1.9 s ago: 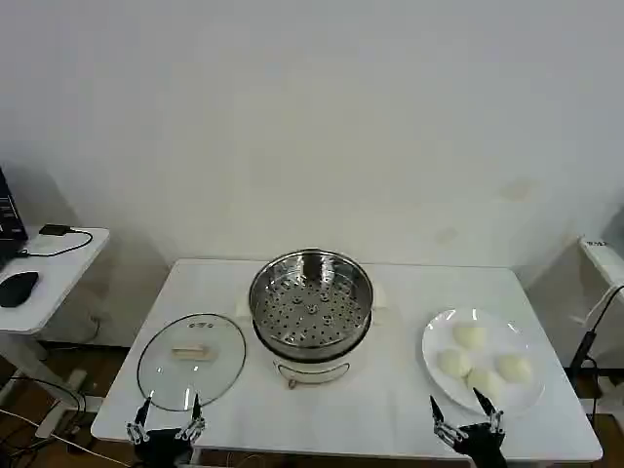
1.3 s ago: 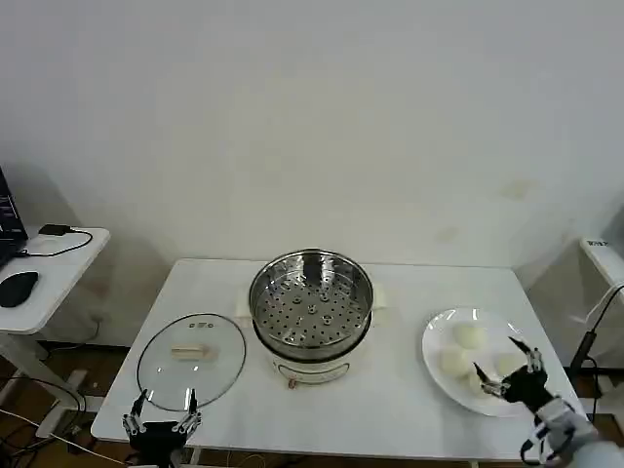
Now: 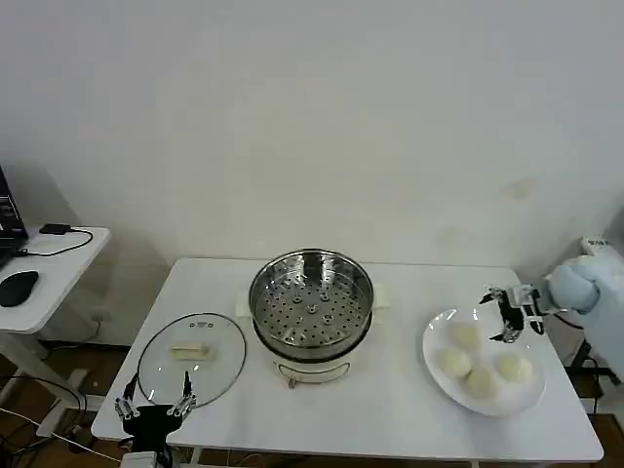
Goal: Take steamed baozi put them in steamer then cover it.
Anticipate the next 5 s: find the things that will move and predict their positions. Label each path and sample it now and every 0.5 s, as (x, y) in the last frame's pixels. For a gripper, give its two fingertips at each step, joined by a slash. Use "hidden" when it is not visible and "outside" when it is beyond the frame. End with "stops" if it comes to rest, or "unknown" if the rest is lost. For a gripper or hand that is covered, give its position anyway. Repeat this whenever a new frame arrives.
white baozi: (469, 334) (469, 334) (469, 334) (470, 326) (471, 307) (435, 290) (373, 274) (312, 258) (310, 266) (308, 274) (307, 277)
robot's left gripper: (144, 368)/(188, 366) (147, 366)/(191, 365) (147, 365)/(191, 363) (148, 364)/(192, 363) (146, 365)/(190, 364) (141, 369)/(186, 367) (137, 369)/(183, 366) (135, 373)/(180, 369) (132, 376)/(177, 372) (131, 376)/(177, 372) (135, 374)/(181, 369)
robot's right gripper: (483, 345)/(474, 316) (479, 353)/(470, 325) (475, 351)/(467, 327) (476, 351)/(469, 331) (478, 323)/(471, 303) (432, 258)/(424, 236) (353, 252)/(339, 232) (323, 270)/(303, 257) (321, 280)/(301, 271) (322, 283)/(295, 273) (321, 276)/(293, 264)

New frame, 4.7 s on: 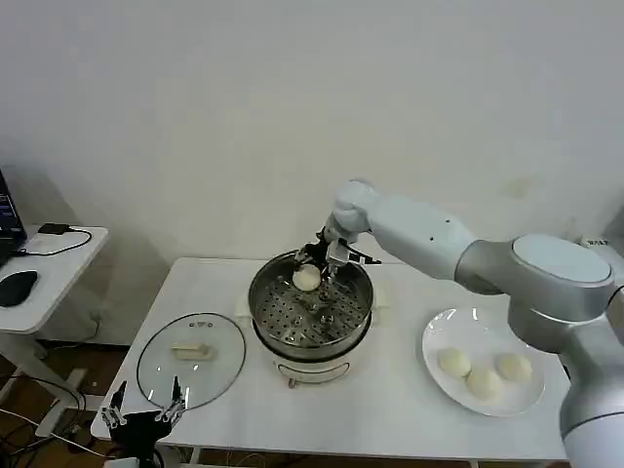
white baozi: (454, 363) (454, 363) (454, 363) (454, 363) (454, 363) (455, 360) (455, 354) (455, 349) (437, 304) (366, 265) (297, 287)
robot's left gripper: (131, 375)/(177, 371) (140, 373)/(185, 369) (162, 368)/(205, 369) (172, 371)/(214, 374) (176, 372)/(218, 375) (177, 372)/(219, 375) (176, 371)/(218, 374) (175, 371)/(216, 374) (175, 365)/(217, 369) (166, 357)/(208, 360) (154, 354)/(197, 355)
robot's right gripper: (322, 283)/(294, 274) (330, 262)/(303, 247) (416, 288)/(396, 260) (454, 347)/(441, 315) (466, 378)/(456, 347) (459, 383)/(451, 352) (451, 376)/(445, 351) (454, 366)/(448, 343) (426, 308)/(421, 284) (348, 281)/(343, 256) (290, 307)/(286, 283)

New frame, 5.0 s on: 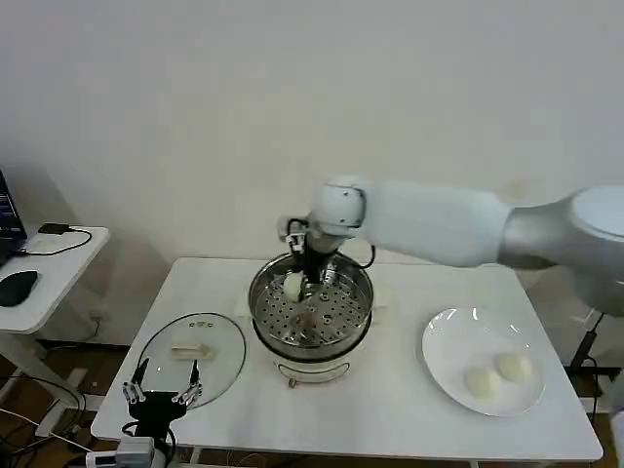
white baozi: (297, 287) (290, 291) (283, 296) (276, 300) stops
robot's left gripper: (154, 354)/(197, 355) (152, 353)/(196, 354) (154, 353)/(197, 354) (154, 353)/(197, 353) (158, 355)/(201, 356) (160, 356)/(203, 358) (156, 360)/(199, 362) (156, 366)/(198, 368) stops
robot's right gripper: (290, 307)/(286, 283) (271, 317)/(267, 294) (270, 315)/(266, 293) (274, 318)/(268, 289) (289, 306)/(283, 276) (379, 297)/(369, 266) (457, 337)/(446, 305) (493, 382)/(481, 349) (494, 399)/(482, 366) (488, 404)/(478, 374) (486, 397)/(478, 372)

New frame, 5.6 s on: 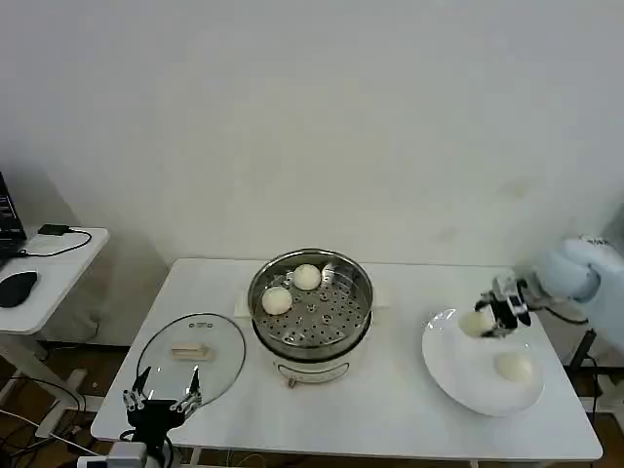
white baozi: (476, 323) (398, 299) (320, 275) (314, 295) (308, 315) (304, 327) stops
robot's right gripper: (475, 330)/(469, 306) (400, 264)/(391, 239) (323, 294)/(305, 273) (313, 330)/(290, 315) (316, 334)/(291, 322) (322, 338)/(291, 326) (326, 320)/(295, 306) (391, 278)/(368, 253) (481, 324)/(466, 294) (524, 374)/(514, 342) (525, 383)/(518, 351)

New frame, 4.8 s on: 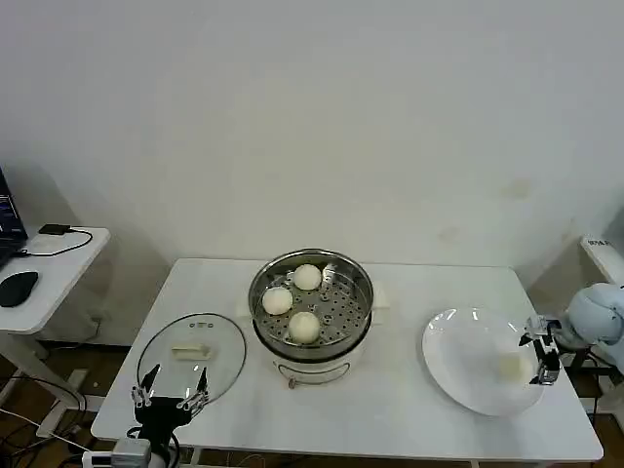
white baozi: (514, 367) (514, 367) (515, 365) (503, 336) (431, 282) (364, 272) (336, 287) (332, 293) (335, 295) stops
robot's right gripper: (525, 383)/(517, 351) (522, 383)/(516, 352) (515, 379)/(512, 357) (502, 348)/(499, 326) (427, 288)/(424, 264) (346, 286)/(345, 262) (331, 303)/(332, 280) (332, 307)/(333, 284) (336, 308)/(336, 286) (336, 309)/(336, 280) (336, 289)/(337, 257)

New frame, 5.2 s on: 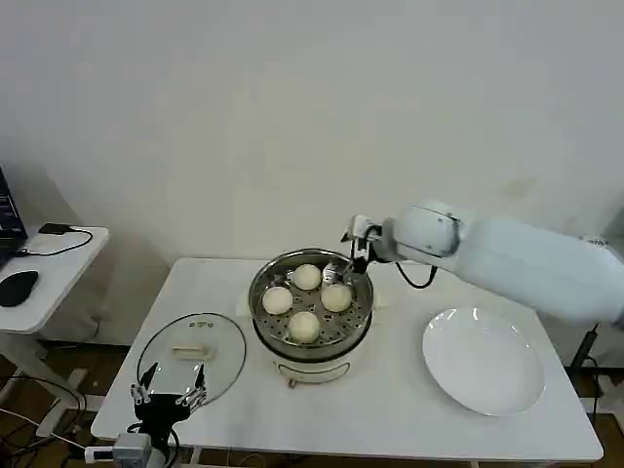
glass lid with cream handle: (191, 362) (191, 362) (191, 362) (191, 362) (191, 362) (191, 362) (191, 362) (191, 362) (191, 362) (181, 355) (167, 346)
robot's left gripper: (162, 358)/(203, 359) (153, 360)/(195, 361) (142, 353)/(182, 364) (160, 347)/(182, 367) (180, 350)/(191, 371) (187, 339)/(195, 360) (189, 329)/(196, 350) (193, 332)/(193, 332) (195, 334)/(195, 334) (192, 331)/(192, 331) (156, 307)/(156, 307)
robot's right gripper: (331, 274)/(337, 242) (333, 232)/(358, 203) (448, 267)/(486, 256) (518, 311)/(562, 308) (549, 330)/(597, 332) (556, 339)/(605, 342) (562, 343)/(612, 346) (567, 343)/(618, 348) (569, 342)/(620, 346) (569, 340)/(620, 344) (563, 337)/(614, 340)

